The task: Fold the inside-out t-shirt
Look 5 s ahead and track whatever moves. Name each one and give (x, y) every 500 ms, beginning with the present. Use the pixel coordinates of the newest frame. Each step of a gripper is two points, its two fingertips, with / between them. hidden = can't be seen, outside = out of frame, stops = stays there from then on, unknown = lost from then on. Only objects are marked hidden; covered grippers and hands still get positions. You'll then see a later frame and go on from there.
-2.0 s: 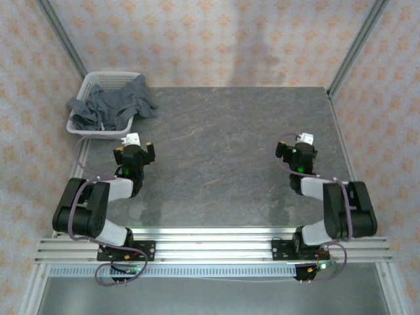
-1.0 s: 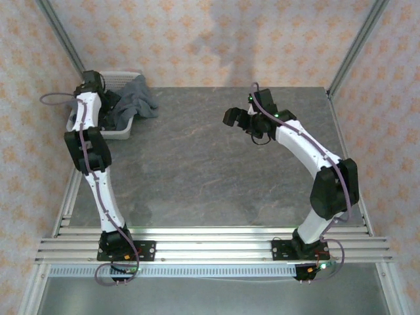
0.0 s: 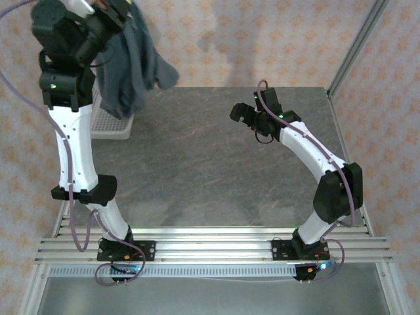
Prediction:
grey t-shirt: (133, 68) (163, 112) (188, 148) (187, 148) (190, 146) (192, 146) (203, 143) (234, 147) (234, 148) (234, 148) (232, 133)
robot's left gripper: outside (192, 123)/(192, 123) (168, 126)/(186, 127) (116, 111)/(130, 102) (121, 115)/(134, 106) (137, 116)/(139, 115) (138, 105)/(138, 105) (155, 113)/(159, 111) (165, 131)/(175, 126) (172, 133)/(173, 133) (166, 82)/(166, 82)
robot's right gripper: (235, 114)/(255, 124) (264, 117)/(280, 133) (237, 123)/(255, 136) (230, 132)/(234, 134) (254, 120)/(254, 120) (264, 126)/(264, 126) (269, 118)/(269, 118) (300, 120)/(300, 120) (289, 131)/(289, 131) (288, 128)/(288, 128) (303, 89)/(303, 89)

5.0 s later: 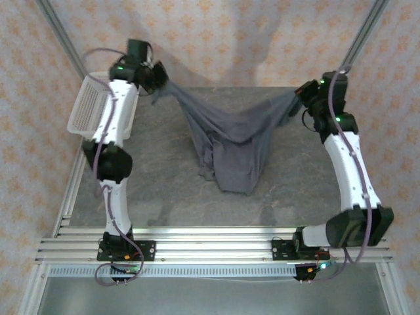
grey t-shirt: (232, 133) (226, 66) (220, 119) (220, 140) (220, 147) (220, 144) (220, 141) (220, 140) stops
robot's left gripper: (165, 79)/(165, 79) (46, 21)/(46, 21) (53, 28)/(53, 28) (130, 80)/(138, 74) (157, 93)/(173, 90) (218, 162)/(232, 174) (218, 163)/(231, 177) (215, 165)/(228, 178) (223, 167)/(235, 182) (217, 165)/(227, 176) (212, 155)/(212, 155)
robot's right gripper: (305, 87)/(305, 87) (402, 52)/(402, 52) (419, 47)/(419, 47) (313, 64)/(317, 68) (278, 103)/(291, 114) (273, 179)/(285, 192) (258, 195)/(268, 206) (260, 194)/(261, 195) (254, 167)/(254, 167) (257, 161)/(257, 161) (248, 158)/(255, 163)

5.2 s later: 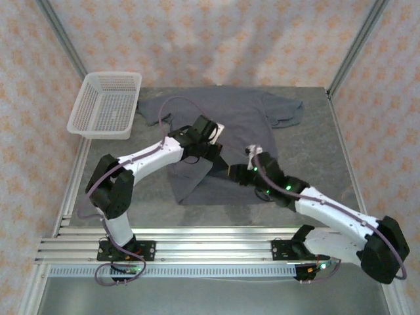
grey t-shirt: (222, 136) (223, 135) (225, 132) (227, 133) (233, 139) (241, 146) (242, 148) (240, 145) (231, 136) (224, 122) (243, 120)
robot's left gripper: (216, 151)/(216, 151) (219, 136)/(219, 136) (238, 110)/(238, 111) (247, 107)/(247, 107) (262, 95)/(262, 95) (280, 105)/(281, 105) (290, 124)/(290, 124) (253, 94)/(254, 94) (169, 106)/(169, 106) (153, 136)/(167, 132) (184, 91)/(206, 89)
robot's right gripper: (232, 167)/(239, 167) (219, 155)/(219, 155) (243, 123)/(243, 123) (232, 115)/(232, 115) (221, 116)/(221, 116) (224, 136)/(234, 137) (219, 140)/(238, 139) (229, 148)/(229, 148) (220, 140)/(220, 140) (233, 86)/(233, 86) (244, 71)/(244, 71)

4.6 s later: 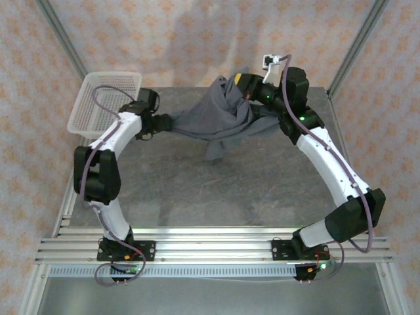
grey t-shirt: (226, 116) (247, 121) (251, 123) (267, 86) (250, 141) (242, 165) (239, 175) (236, 173) stops
robot's left gripper: (145, 133)/(164, 126) (202, 91)/(221, 91) (257, 118)/(267, 126) (212, 155)/(212, 155) (198, 113)/(208, 112) (201, 134)/(211, 133) (205, 164)/(212, 164) (203, 139)/(203, 139) (206, 135)/(206, 135) (205, 135)/(205, 135) (178, 139)/(187, 137)
robot's right gripper: (237, 77)/(237, 77) (247, 73)/(247, 73) (252, 72)/(252, 72) (285, 16)/(285, 16) (215, 148)/(215, 148) (240, 131)/(252, 135) (229, 160)/(236, 161) (249, 164)/(249, 164) (227, 149)/(244, 145) (218, 144)/(225, 139) (218, 124)/(218, 124)

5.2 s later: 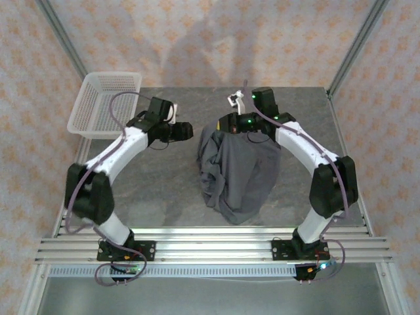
grey t-shirt: (239, 169) (240, 170) (239, 166) (238, 162) stops
robot's left gripper: (179, 135)/(191, 133) (207, 140)/(220, 141) (201, 138)/(214, 138) (213, 123)/(213, 123) (218, 118)/(218, 118) (220, 119)/(220, 119) (198, 129)/(203, 128) (192, 124)/(200, 121) (223, 122)/(224, 121) (210, 136)/(210, 136) (198, 129)/(208, 131)
robot's right gripper: (215, 126)/(215, 126) (216, 130)/(216, 130) (218, 129)/(219, 129) (240, 130)/(243, 133) (233, 133)/(244, 130) (224, 128)/(231, 127) (231, 120)/(231, 120) (228, 123)/(228, 123) (229, 122)/(229, 122) (238, 116)/(238, 116) (237, 114)/(237, 114)

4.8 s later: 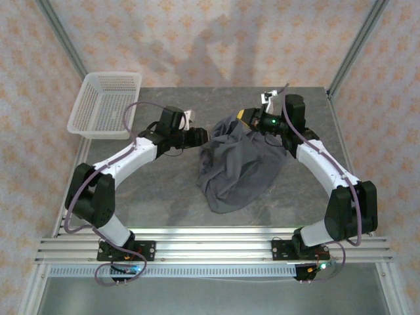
robot's left gripper: (200, 139)/(207, 137) (215, 115)/(224, 120) (224, 122)/(231, 126) (227, 111)/(227, 111) (232, 99)/(232, 99) (231, 102)/(231, 102) (208, 106)/(208, 106) (194, 123)/(200, 122) (204, 137)/(212, 135) (204, 129)/(212, 127) (210, 127)/(210, 127)
robot's right gripper: (237, 115)/(237, 115) (237, 115)/(237, 115) (237, 111)/(237, 111) (238, 117)/(240, 118) (235, 133)/(244, 130) (233, 125)/(237, 123) (230, 117)/(230, 117) (225, 118)/(225, 118) (224, 123)/(224, 123) stops

